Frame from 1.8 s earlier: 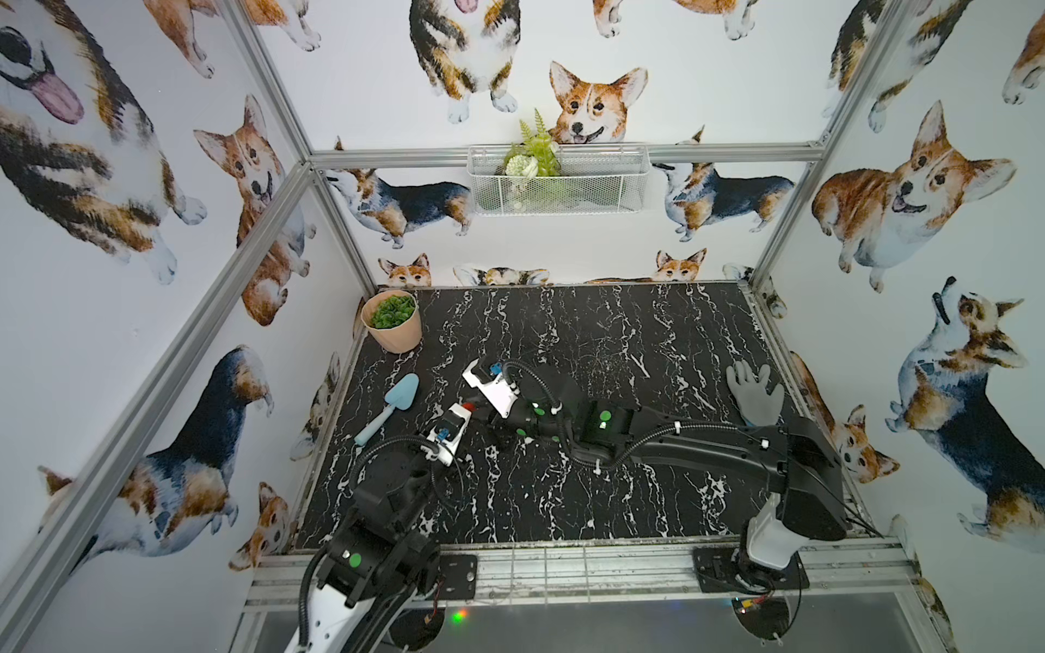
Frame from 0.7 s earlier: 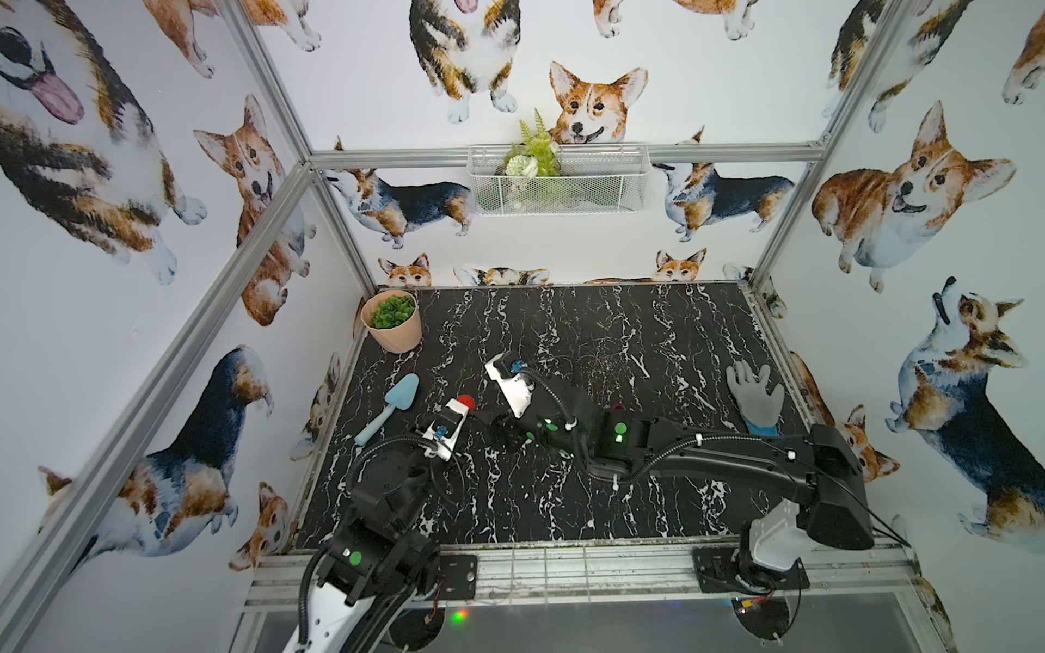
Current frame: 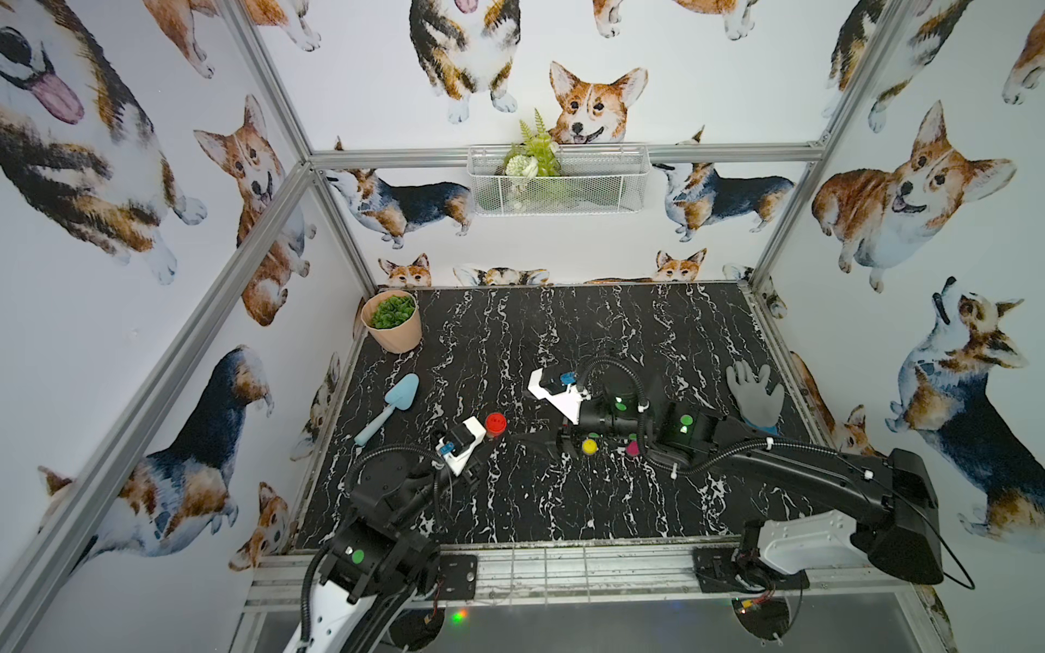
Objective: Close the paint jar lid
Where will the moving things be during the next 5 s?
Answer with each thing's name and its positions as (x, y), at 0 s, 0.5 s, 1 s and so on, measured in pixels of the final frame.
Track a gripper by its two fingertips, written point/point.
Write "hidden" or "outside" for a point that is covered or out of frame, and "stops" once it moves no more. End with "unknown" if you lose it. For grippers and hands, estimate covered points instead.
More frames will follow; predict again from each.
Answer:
right gripper: (521, 441)/(524, 406) (500, 442)/(503, 411) (498, 439)/(501, 416) (498, 438)/(500, 418) (492, 434)/(495, 415) (483, 429)/(488, 410) (475, 424)/(482, 406) (476, 424)/(484, 406) (479, 426)/(488, 404) (491, 421)/(497, 405) (498, 424)/(501, 405)

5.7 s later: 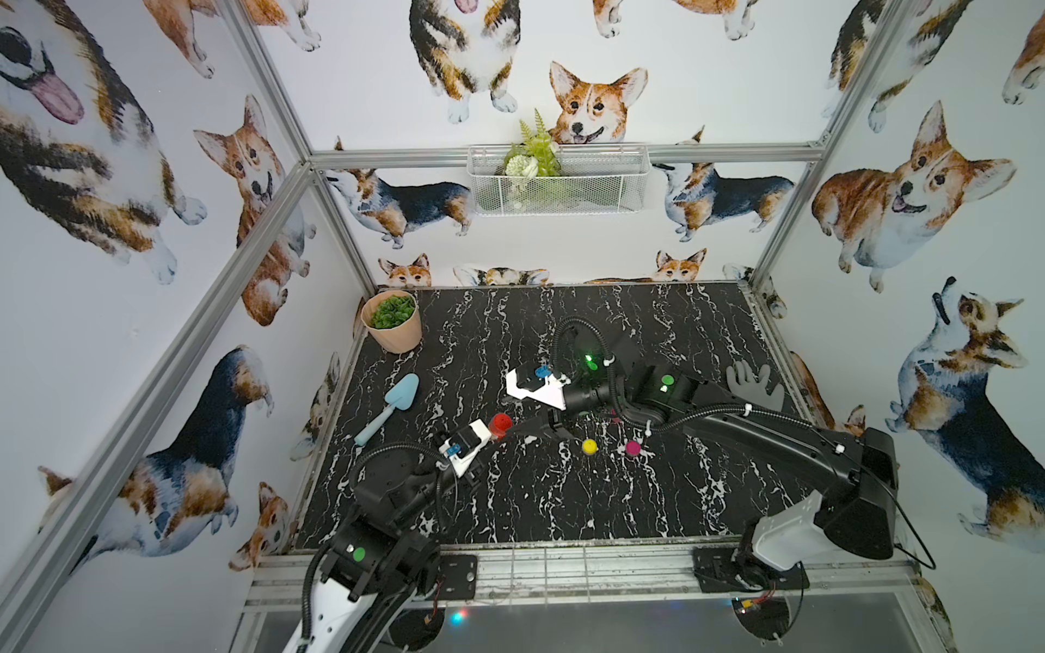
red paint jar: (500, 424) (498, 423) (496, 423) (495, 423) (485, 421) (475, 417) (467, 413) (470, 413) (480, 415) (493, 424) (493, 424)
red jar lid: (501, 421) (499, 420) (498, 420) (496, 420) (486, 418) (476, 414) (467, 410) (472, 410) (482, 411) (495, 421) (495, 421)
left gripper: (491, 420)/(505, 433) (490, 418)/(503, 431) (488, 418)/(501, 431) (487, 418)/(500, 431) (476, 417)/(490, 429) (467, 414)/(482, 425) (459, 411)/(475, 420) (462, 411)/(478, 420) (472, 411)/(487, 423) (485, 420)/(498, 433) (485, 420)/(498, 433)
right gripper: (508, 433)/(505, 406) (504, 433)/(499, 405) (501, 432)/(496, 407) (496, 430)/(494, 409) (485, 426)/(487, 408) (475, 422)/(480, 405) (465, 418)/(473, 403) (475, 424)/(485, 398) (513, 428)/(519, 405) (519, 428)/(518, 402) (512, 430)/(511, 404)

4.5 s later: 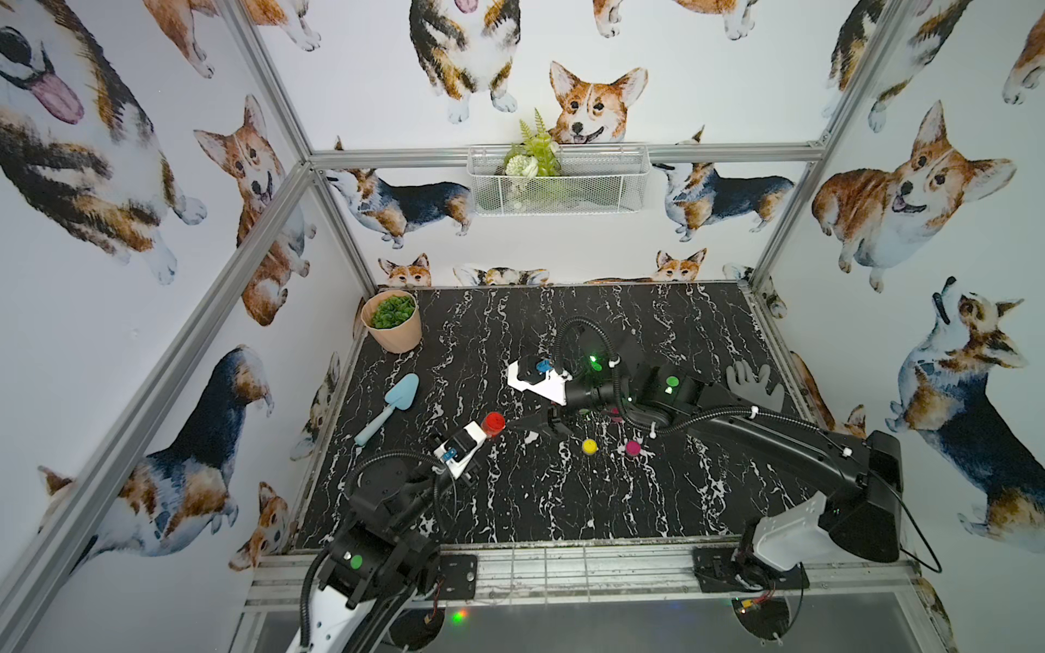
red paint jar: (493, 424) (493, 424) (492, 424) (490, 424) (487, 423) (473, 418) (460, 413) (464, 414) (494, 400) (592, 351) (613, 369)
red jar lid: (495, 421) (495, 421) (494, 421) (492, 421) (488, 420) (475, 415) (462, 410) (465, 411) (495, 397) (592, 348) (613, 365)
left gripper: (485, 420)/(498, 433) (485, 420)/(498, 433) (484, 420)/(497, 433) (482, 419)/(495, 432) (478, 418)/(491, 431) (465, 415)/(480, 425) (452, 411)/(469, 420) (453, 412)/(474, 423) (445, 413)/(488, 440) (434, 425)/(486, 471) (423, 411)/(491, 468)
right gripper: (519, 428)/(518, 402) (512, 430)/(511, 404) (504, 432)/(502, 407) (492, 432)/(491, 410) (487, 429)/(487, 410) (473, 424)/(478, 406) (460, 418)/(469, 403) (463, 420)/(472, 405) (491, 408)/(500, 392) (587, 358)/(595, 343) (608, 377)/(618, 362)

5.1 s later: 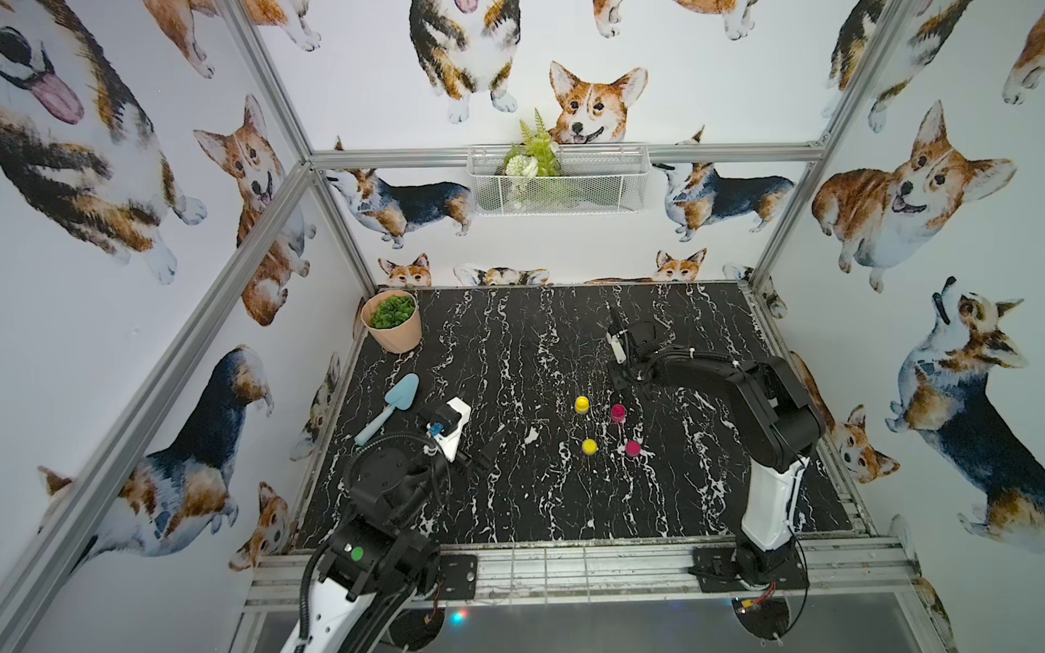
yellow paint jar: (581, 403) (581, 403) (581, 403) (581, 403) hidden hidden hidden hidden hidden (567, 389) (534, 395)
left gripper: (421, 408)/(491, 467) (448, 400)/(500, 433) (476, 392)/(508, 399) (491, 396)/(517, 392) (489, 405)/(515, 402) (487, 412)/(514, 411) (487, 413)/(516, 414) (487, 413)/(516, 415) (487, 413)/(515, 415) (471, 433)/(501, 458) (475, 431)/(499, 467)
right gripper: (612, 380)/(622, 366) (615, 384)/(619, 364) (618, 387)/(617, 363) (603, 398)/(603, 374) (579, 410)/(581, 388) (579, 415)/(576, 394) (582, 416)/(578, 395) (583, 413)/(578, 395) (583, 413)/(578, 395) (568, 400)/(566, 384) (531, 403)/(530, 389)

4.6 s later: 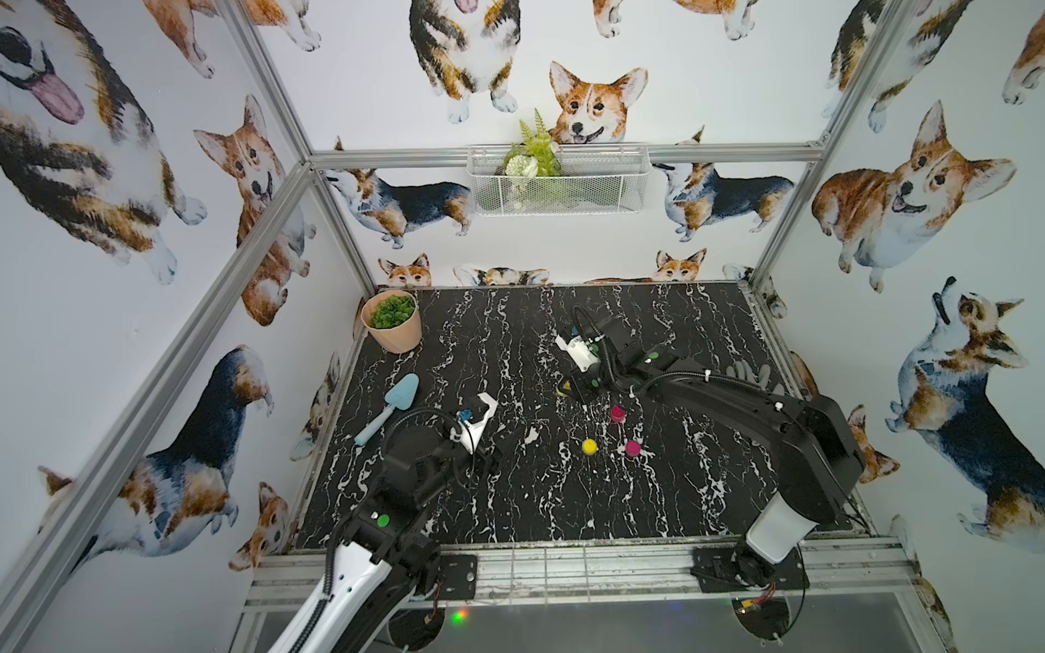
yellow paint jar: (567, 389) (526, 397) (511, 404) (508, 406) (508, 406) (505, 408) (499, 411) (494, 415) stops
left gripper: (467, 438)/(498, 469) (476, 429)/(499, 467) (488, 415)/(511, 441) (496, 406)/(514, 420) (499, 405)/(513, 416) (496, 406)/(510, 418) (490, 408)/(504, 420) (484, 412)/(499, 423) stops
right gripper: (565, 397)/(563, 382) (523, 405)/(521, 390) (508, 412)/(506, 397) (506, 414)/(503, 400) (507, 417)/(502, 398) (532, 428)/(524, 407) (572, 445)/(563, 425) (595, 459)/(583, 439) stops

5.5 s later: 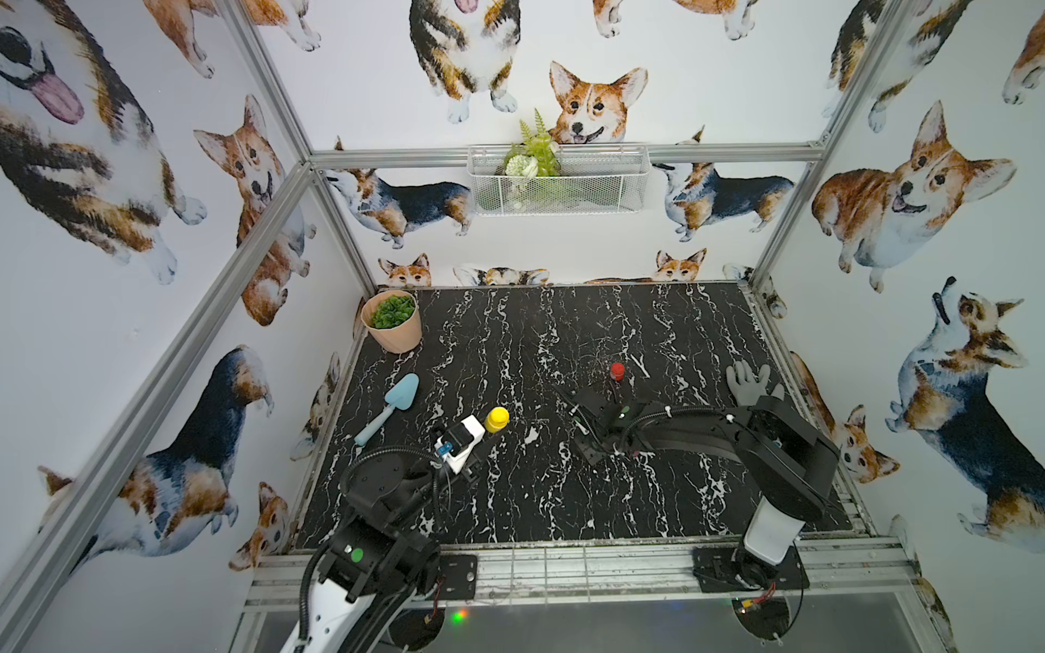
yellow jar lid: hidden hidden hidden hidden (524, 401) (517, 407) (514, 409) (512, 412) (508, 415) (501, 418) (496, 418)
right gripper: (591, 454)/(585, 441) (589, 452)/(583, 439) (566, 435)/(560, 423) (542, 418)/(538, 406) (523, 409)/(519, 398) (515, 415)/(512, 402) (512, 417)/(509, 404) (510, 419)/(507, 406) (506, 422)/(503, 408) (500, 424)/(496, 411) (495, 424)/(491, 411)

